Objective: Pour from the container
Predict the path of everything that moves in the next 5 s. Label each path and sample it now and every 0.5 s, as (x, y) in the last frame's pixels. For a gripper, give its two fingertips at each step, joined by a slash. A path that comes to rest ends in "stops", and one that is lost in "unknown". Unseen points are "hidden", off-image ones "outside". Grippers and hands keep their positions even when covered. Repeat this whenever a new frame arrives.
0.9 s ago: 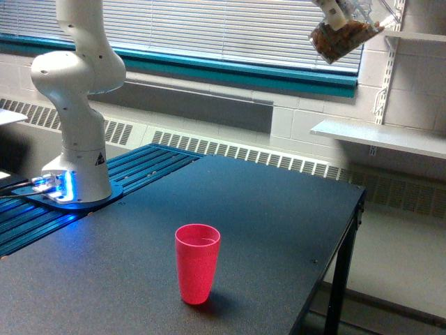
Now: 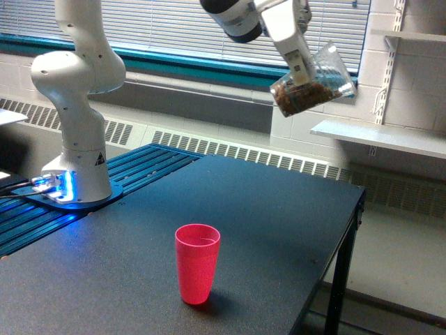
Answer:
clear plastic jar: (313, 82) (269, 97) (228, 114) (196, 131) (173, 148) (158, 161) (155, 170) (154, 176) (153, 179) stops
brown almonds: (302, 96) (260, 112) (218, 128) (185, 145) (162, 159) (147, 170) (145, 178) (145, 183) (144, 186) (147, 187) (150, 187)
gripper: (307, 93)/(308, 94) (267, 106)/(268, 107) (224, 126)/(226, 127) (187, 144)/(189, 145) (163, 160)/(166, 161) (154, 168)/(156, 169) (149, 178)/(152, 179) (152, 181)/(154, 182) (151, 184)/(153, 185) (153, 185)/(155, 186) (155, 183)/(157, 184)

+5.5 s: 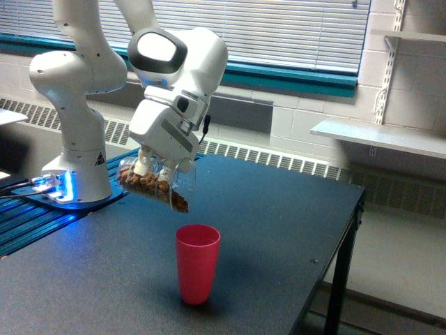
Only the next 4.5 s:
clear plastic jar: (157, 179) (157, 178) (158, 177) (158, 174) (158, 171) (158, 167) (157, 163) (156, 162) (156, 159) (157, 158)
brown almonds: (153, 187) (154, 186) (155, 185) (155, 183) (155, 182) (157, 180) (158, 178) (160, 180) (166, 185) (180, 200)
gripper: (154, 182)/(156, 184) (155, 180)/(157, 181) (156, 179)/(158, 180) (155, 177)/(157, 178) (155, 174)/(157, 176) (155, 170)/(157, 172) (155, 166)/(157, 168) (154, 165)/(155, 167) (153, 163)/(155, 164) (154, 159)/(156, 161)

